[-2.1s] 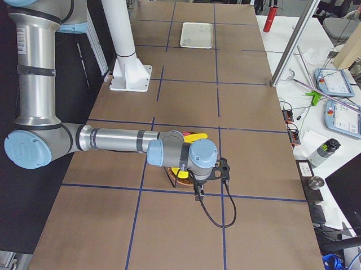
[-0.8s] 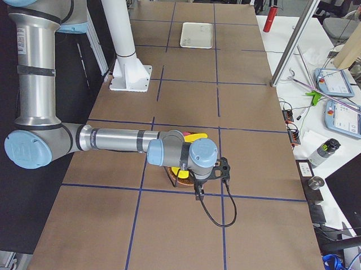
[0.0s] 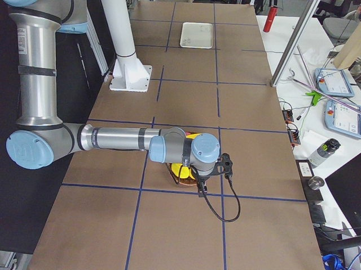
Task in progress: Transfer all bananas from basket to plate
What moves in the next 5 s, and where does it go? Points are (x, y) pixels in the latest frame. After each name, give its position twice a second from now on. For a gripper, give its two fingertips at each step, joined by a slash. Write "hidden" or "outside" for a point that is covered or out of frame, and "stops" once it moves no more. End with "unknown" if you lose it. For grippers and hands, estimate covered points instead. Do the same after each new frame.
small yellow banana: (191, 138) (191, 138) (191, 138) (191, 138) (191, 138) (191, 138) (191, 138) (191, 137) (191, 137) (192, 132) (195, 120)
robot's right gripper: (198, 171)/(200, 191) (203, 161)/(206, 181) (206, 141)/(208, 159) (205, 129)/(207, 146) (198, 123)/(198, 139) (190, 124)/(189, 139) (184, 128)/(184, 142) (183, 131)/(183, 144) (183, 133)/(183, 141) (184, 131)/(184, 138) (186, 119)/(186, 126)

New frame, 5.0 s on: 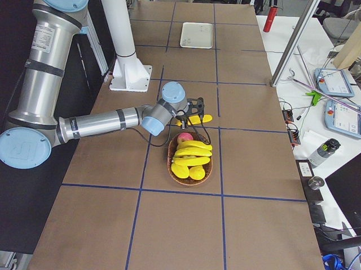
small yellow banana: (195, 120) (203, 97) (200, 81) (197, 66) (194, 55) (194, 52) (193, 48) (194, 46) (195, 45) (196, 45) (198, 39)
robot's left gripper: outside outside (210, 3)/(213, 3) (211, 18)/(216, 17) (206, 35)/(213, 32) (198, 43)/(205, 40) (196, 47)/(202, 44) (194, 49)/(200, 47) (195, 50)/(198, 49) (199, 49)/(202, 48) (206, 46)/(208, 46)
robot's right gripper: (186, 119)/(186, 126) (194, 97)/(194, 103) (196, 81)/(196, 87) (191, 65)/(191, 70) (184, 53)/(184, 58) (183, 48)/(183, 53) (182, 46)/(182, 52) (182, 45)/(182, 51) (182, 44)/(181, 50) (180, 37)/(179, 51) (179, 36)/(179, 50)

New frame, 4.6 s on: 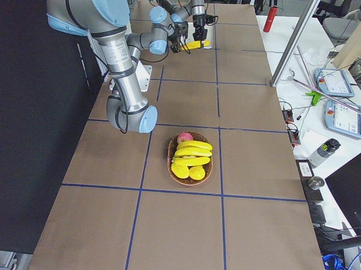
small yellow banana: (196, 44) (199, 37) (202, 30) (203, 27) (200, 27) stops
robot's left gripper: (201, 48)/(203, 48) (206, 44)/(208, 44) (208, 29)/(209, 31) (204, 25)/(205, 27) (202, 24)/(202, 27) (203, 23)/(204, 27) (205, 19)/(206, 25) (209, 16)/(212, 21) (204, 27)/(209, 32) (199, 36)/(205, 40) (199, 37)/(204, 41)
robot's right gripper: (180, 37)/(179, 51) (179, 36)/(179, 51) (182, 42)/(181, 56) (186, 45)/(184, 59) (190, 48)/(188, 61) (191, 50)/(190, 64) (192, 60)/(192, 73) (191, 80)/(192, 93) (191, 101)/(195, 114) (192, 121)/(196, 135) (189, 135)/(192, 150)

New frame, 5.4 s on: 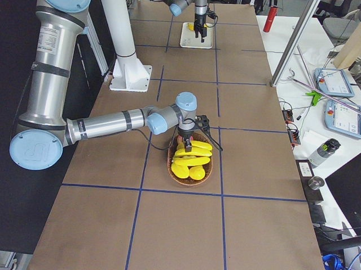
long yellow banana: (193, 152) (194, 152) (196, 151) (197, 151) (203, 132) (206, 110) (200, 85) (195, 59) (191, 49) (188, 44) (188, 43)
robot's left gripper: (198, 37)/(204, 42) (198, 38)/(203, 43) (197, 38)/(203, 43) (198, 38)/(203, 43) (198, 38)/(203, 43) (198, 38)/(203, 42) (199, 39)/(205, 40) (201, 38)/(207, 37) (199, 42)/(204, 40) (193, 46)/(198, 44) (191, 47)/(194, 46)
robot's right gripper: (184, 139)/(187, 151) (182, 143)/(185, 154) (183, 146)/(185, 156) (187, 148)/(188, 153) (194, 132)/(195, 138) (200, 100)/(201, 106) (198, 67)/(198, 73) (185, 51)/(186, 57) (177, 45)/(178, 50) (176, 41)/(176, 47) (176, 41)/(176, 46)

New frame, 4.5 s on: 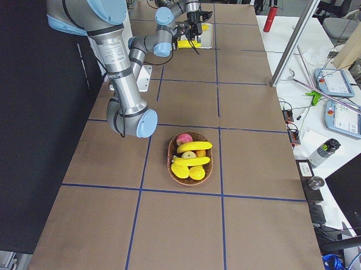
long yellow banana: (188, 44) (188, 43) (188, 43) (195, 41) (201, 39) (198, 35) (197, 33) stops
robot's left gripper: (194, 46)/(199, 44) (191, 47)/(195, 45) (192, 47)/(194, 46) (196, 47)/(198, 46) (206, 41)/(208, 42) (203, 35)/(204, 37) (200, 33)/(201, 35) (201, 31)/(202, 33) (202, 30)/(203, 33) (206, 21)/(208, 27) (206, 19)/(210, 24)
robot's right gripper: (176, 41)/(176, 47) (176, 41)/(176, 46) (175, 39)/(176, 47) (174, 34)/(176, 48) (173, 35)/(174, 50) (177, 46)/(178, 61) (180, 49)/(180, 64) (181, 50)/(181, 64) (185, 55)/(184, 70) (192, 73)/(193, 87) (194, 106)/(197, 120)

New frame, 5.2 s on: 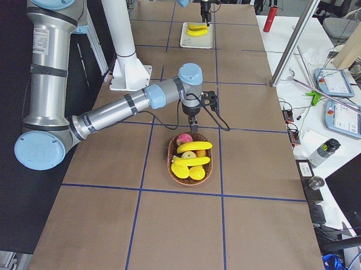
curved yellow banana: (191, 161) (191, 161) (191, 161) (191, 161) (191, 161) (192, 160) (199, 142) (205, 124) (205, 98) (201, 70) (194, 63)
robot's left gripper: (206, 21)/(210, 25) (204, 23)/(208, 27) (203, 23)/(208, 27) (203, 23)/(208, 27) (203, 23)/(208, 27) (203, 23)/(208, 27) (203, 24)/(208, 27) (203, 26)/(208, 29) (204, 32)/(209, 35) (202, 37)/(208, 36) (202, 43)/(207, 42)
robot's right gripper: (191, 113)/(195, 129) (183, 142)/(184, 159) (182, 151)/(180, 169) (182, 152)/(181, 170) (184, 154)/(183, 170) (185, 156)/(185, 164) (188, 146)/(188, 153) (196, 121)/(197, 127) (203, 85)/(203, 91) (192, 69)/(192, 74) (182, 60)/(183, 65)

